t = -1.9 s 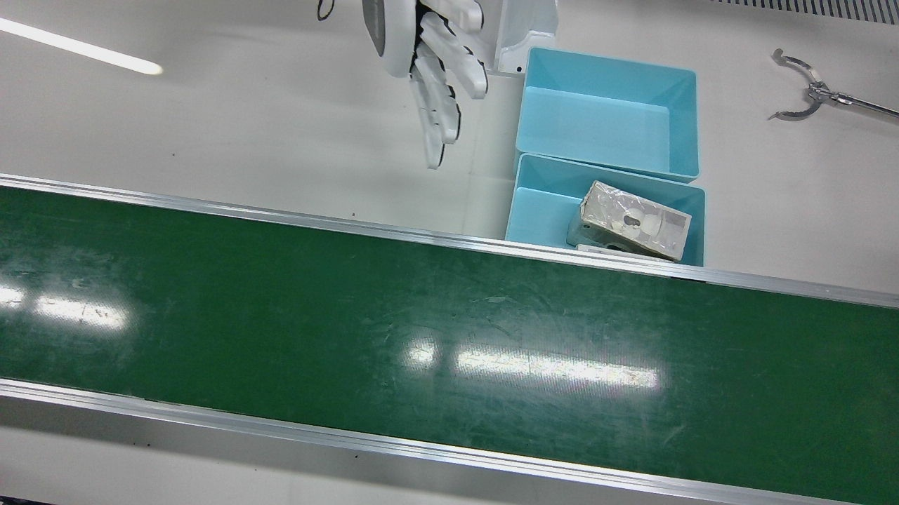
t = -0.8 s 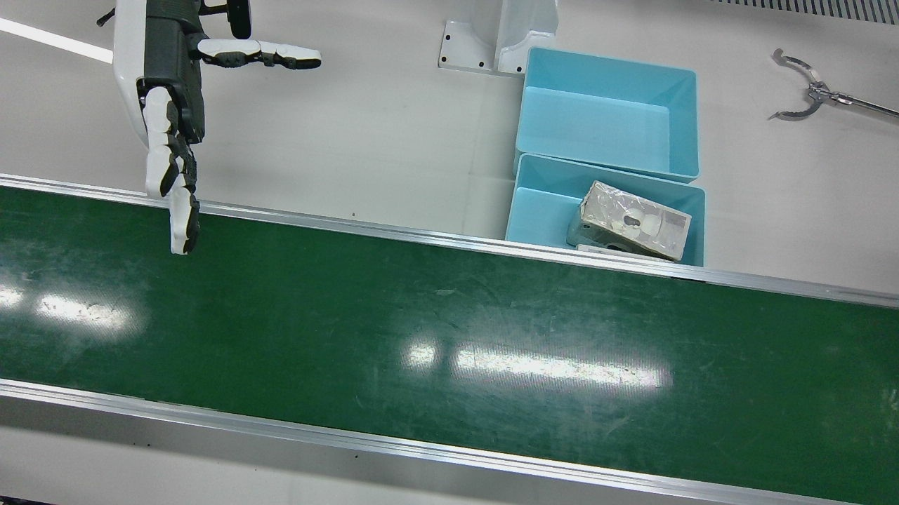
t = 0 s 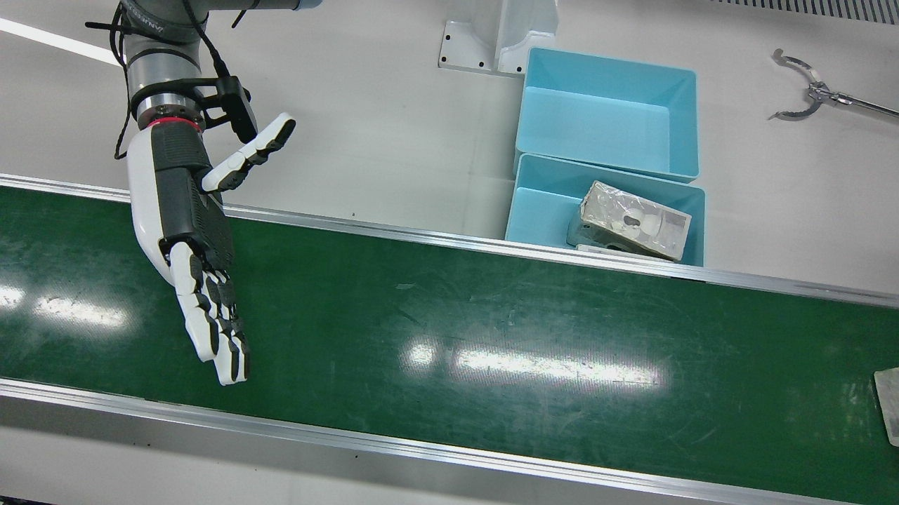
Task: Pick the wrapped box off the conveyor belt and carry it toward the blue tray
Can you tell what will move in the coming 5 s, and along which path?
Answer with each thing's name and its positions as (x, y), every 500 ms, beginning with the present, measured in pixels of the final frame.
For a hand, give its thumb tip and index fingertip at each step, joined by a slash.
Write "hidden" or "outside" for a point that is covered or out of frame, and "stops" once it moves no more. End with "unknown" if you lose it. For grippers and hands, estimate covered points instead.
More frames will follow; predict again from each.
plastic-wrapped white box: (891, 407) (882, 401) (875, 395) (867, 390) (857, 384) (839, 378) (818, 374) (796, 370) (770, 366) (740, 361) (711, 357)
white and black five-fingered robot hand: (291, 121)/(212, 355) (310, 159)/(231, 396) (294, 157)/(198, 394) (277, 155)/(163, 392) (266, 142)/(146, 381) (266, 113)/(156, 360) (250, 123)/(129, 366) (234, 132)/(103, 373) (229, 144)/(95, 371) (230, 158)/(95, 367) (233, 153)/(101, 367)

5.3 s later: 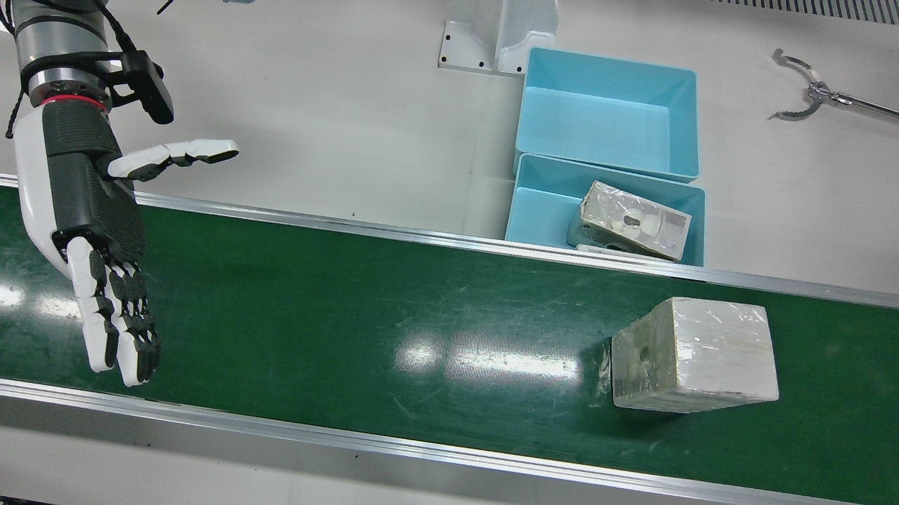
plastic-wrapped white box: (694, 355) (663, 351) (632, 347) (601, 342) (571, 338) (541, 334) (513, 329) (481, 325) (449, 321) (417, 317) (386, 312)
white and black five-fingered robot hand: (235, 149)/(104, 368) (244, 158)/(121, 367) (254, 167)/(138, 366) (257, 171)/(145, 366) (261, 175)/(152, 366) (263, 178)/(157, 366) (265, 177)/(160, 365) (281, 189)/(183, 373) (299, 202)/(209, 382) (317, 215)/(234, 392) (331, 219)/(257, 406)

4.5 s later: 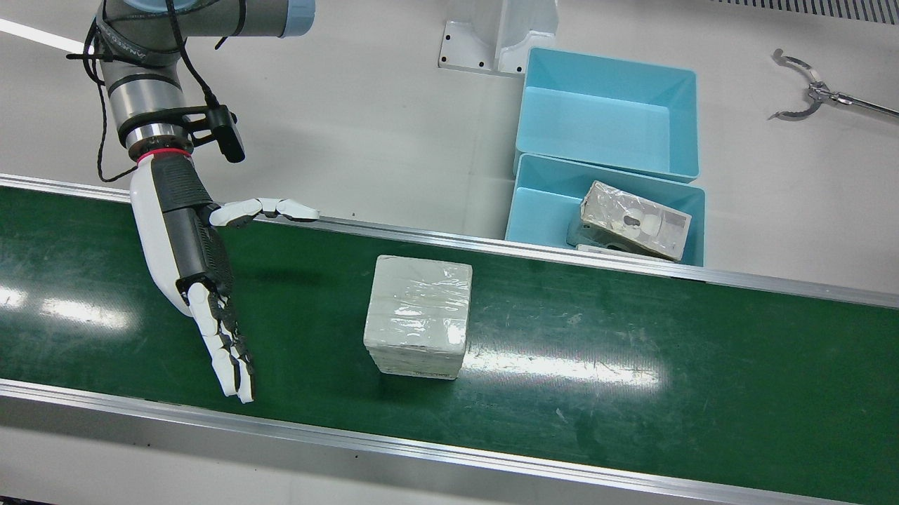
plastic-wrapped white box: (419, 317) (387, 312) (357, 308) (331, 304) (321, 290) (341, 254) (413, 196) (490, 137) (563, 81) (584, 72) (584, 104)
white and black five-fingered robot hand: (316, 215)/(233, 391) (331, 218)/(255, 405) (343, 223)/(276, 414) (347, 229)/(290, 400) (347, 224)/(308, 372) (339, 197)/(332, 315) (409, 143)/(408, 254) (485, 86)/(488, 193) (556, 32)/(565, 134) (550, 29)/(587, 98) (556, 28)/(589, 104)

